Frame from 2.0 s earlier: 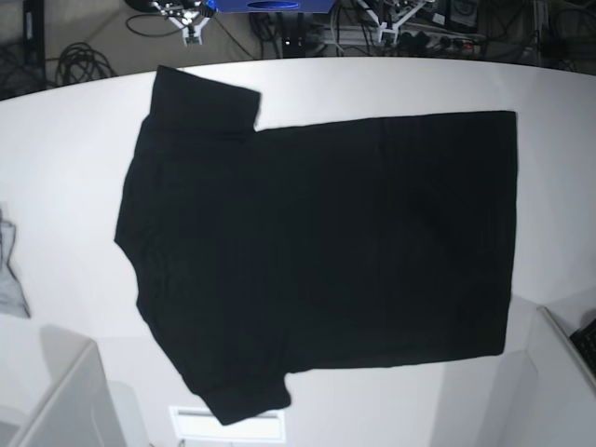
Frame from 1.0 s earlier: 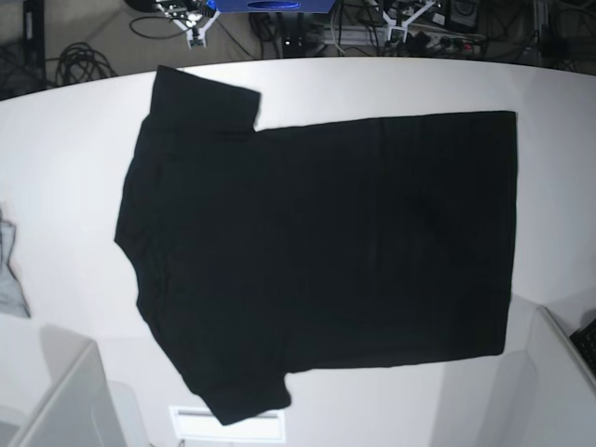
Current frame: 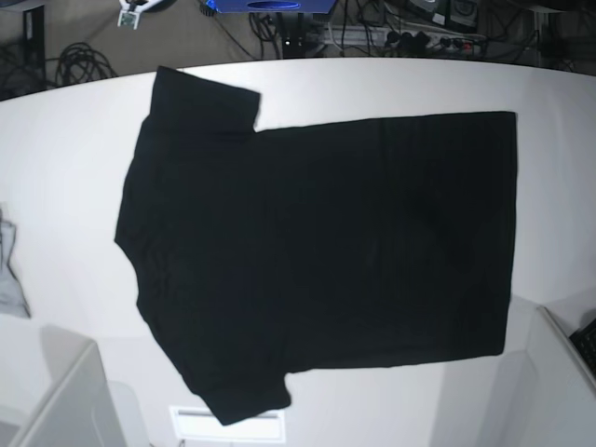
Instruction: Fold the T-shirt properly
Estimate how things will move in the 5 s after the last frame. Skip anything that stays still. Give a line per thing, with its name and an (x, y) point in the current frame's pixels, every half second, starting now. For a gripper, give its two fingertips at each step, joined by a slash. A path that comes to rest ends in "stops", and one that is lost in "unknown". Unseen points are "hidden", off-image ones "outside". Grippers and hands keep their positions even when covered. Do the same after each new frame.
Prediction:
black T-shirt: (309, 242) (309, 242) (309, 242) (309, 242) (309, 242) (309, 242) (309, 242) (309, 242) (309, 234) (310, 215) (313, 221)
robot's left gripper: outside (491, 16)/(491, 16) (546, 69)/(546, 69) (564, 87)/(549, 89) (570, 105)/(550, 110) (578, 105)/(556, 110) (542, 111)/(522, 117) (510, 134)/(491, 139) (492, 134)/(492, 134) (495, 99)/(494, 99) (505, 109)/(504, 109)
robot's right gripper: (143, 11)/(142, 10) (81, 44)/(81, 44) (118, 126)/(117, 126) (147, 154)/(134, 145) (134, 137)/(122, 126) (164, 134)/(151, 126) (155, 131)/(155, 131) (155, 131)/(155, 131) (153, 131)/(153, 131) (152, 100)/(152, 100) (151, 124)/(151, 124)

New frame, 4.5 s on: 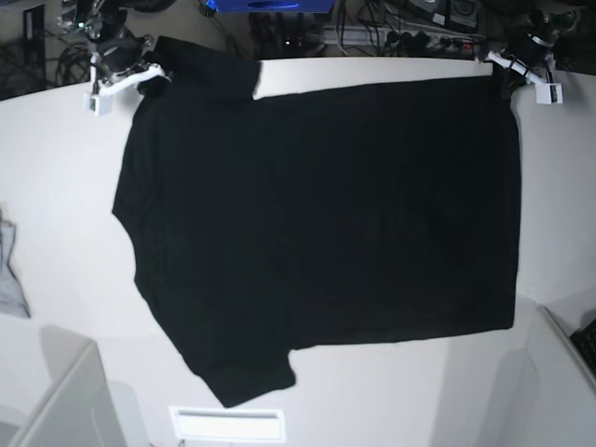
black T-shirt: (310, 215) (313, 221) (316, 228) (319, 237) (322, 248) (323, 254) stops
robot's left gripper: (495, 99)/(494, 99) (505, 109)/(504, 109) (511, 134)/(510, 134) (519, 153)/(518, 153) (527, 177)/(526, 178) (528, 193)/(527, 193) (518, 200)/(517, 201) (523, 207)/(522, 207) (524, 213)/(523, 214) (534, 210)/(513, 214) (572, 193)/(542, 206)
robot's right gripper: (152, 100)/(152, 100) (151, 124)/(151, 124) (164, 172)/(164, 172) (166, 199)/(166, 199) (167, 223)/(167, 223) (168, 239)/(168, 239) (183, 253)/(183, 253) (173, 258)/(173, 258) (171, 257)/(170, 256) (177, 260)/(166, 254) (124, 242)/(110, 226)

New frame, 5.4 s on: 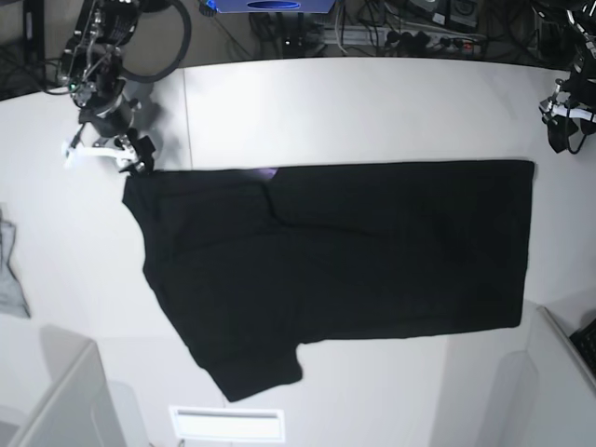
black T-shirt: (324, 258) (324, 258) (324, 258) (324, 258) (324, 257) (326, 240) (326, 215) (322, 188) (319, 178) stops
robot's left gripper: (582, 139)/(556, 153) (558, 131)/(549, 137) (560, 133)/(533, 154) (541, 169)/(514, 191) (526, 177)/(523, 179) (528, 162)/(527, 163) (537, 134)/(535, 134) (530, 107)/(528, 108) (528, 97)/(526, 98) (536, 92)/(520, 97) outside/(564, 108)
robot's right gripper: (136, 179)/(125, 156) (144, 198)/(134, 176) (143, 200)/(132, 179) (143, 200)/(132, 179) (135, 188)/(132, 182) (133, 177)/(132, 175) (130, 140)/(129, 139) (119, 111)/(118, 109) (116, 101)/(115, 99) (119, 101)/(112, 92) (88, 115)/(78, 99)

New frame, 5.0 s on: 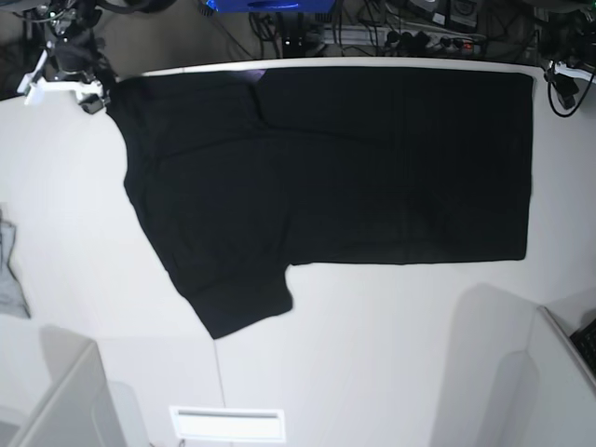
robot's left gripper: outside/(564, 108) (589, 116)/(585, 118) (587, 115)/(587, 115) (587, 114)/(587, 114) (587, 114)/(587, 114) (593, 114)/(581, 119) outside/(591, 177) (566, 240)/(543, 249) (536, 253)/(514, 261) (536, 253)/(513, 262) (517, 255)/(516, 256)
robot's right gripper: (88, 115)/(78, 99) (151, 235)/(133, 225) (164, 306)/(137, 285) (178, 310)/(147, 297) (203, 301)/(172, 293) (212, 301)/(184, 296) (194, 296)/(193, 296) stops

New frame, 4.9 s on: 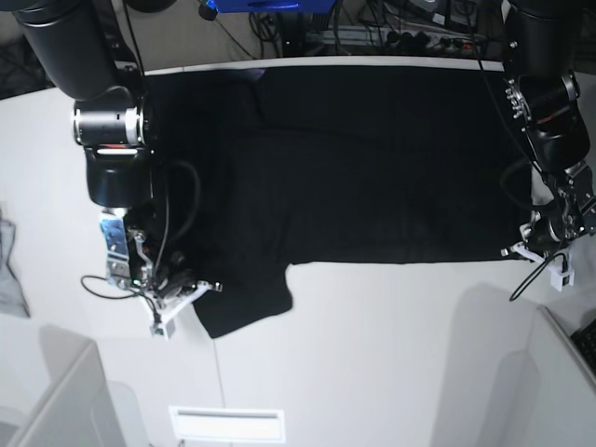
black T-shirt: (319, 177) (316, 176) (316, 175) (316, 163) (317, 153) (319, 142) (319, 132) (320, 129) (320, 125) stops
robot's left gripper: (518, 257)/(517, 257) (513, 249)/(512, 249) (531, 263)/(530, 263) (542, 236)/(540, 236) (540, 215)/(539, 215) (542, 200)/(540, 200) (552, 191)/(550, 191) (550, 180)/(549, 180) (548, 166)/(547, 166) (547, 148)/(545, 148) (545, 139)/(543, 139)
robot's right gripper: (194, 295)/(193, 295) (182, 293)/(181, 293) (175, 298)/(174, 298) (167, 277)/(166, 277) (149, 271)/(147, 271) (134, 243)/(132, 243) (129, 200)/(128, 200) (134, 178)/(133, 177) (133, 158)/(133, 157) (130, 142)/(130, 142) (131, 135)/(130, 134)

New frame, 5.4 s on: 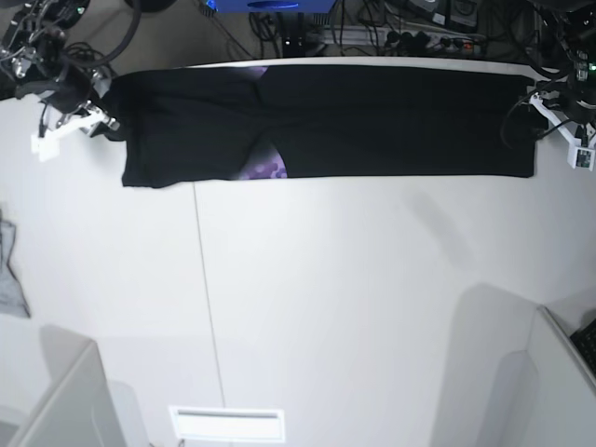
black T-shirt: (320, 122) (320, 122) (320, 123) (322, 139) (324, 169) (326, 173) (326, 171) (326, 171) (335, 171) (355, 171) (359, 171)
robot's left gripper: (570, 144)/(533, 138) (519, 145)/(519, 145) (520, 144)/(520, 144) (514, 137)/(514, 137) (510, 176)/(509, 176) (530, 197)/(530, 197) (567, 186)/(542, 193) (532, 179)/(497, 187) (513, 180)/(510, 180) (547, 184)/(544, 185) (537, 186)/(533, 187)
robot's right gripper: (121, 145)/(112, 136) (140, 186)/(139, 186) (111, 185)/(111, 185) (154, 148)/(154, 148) (160, 189)/(160, 189) (155, 203)/(155, 202) (152, 201)/(151, 201) (157, 200)/(157, 200) (165, 197)/(165, 197) (175, 192)/(175, 192) (158, 190)/(158, 190)

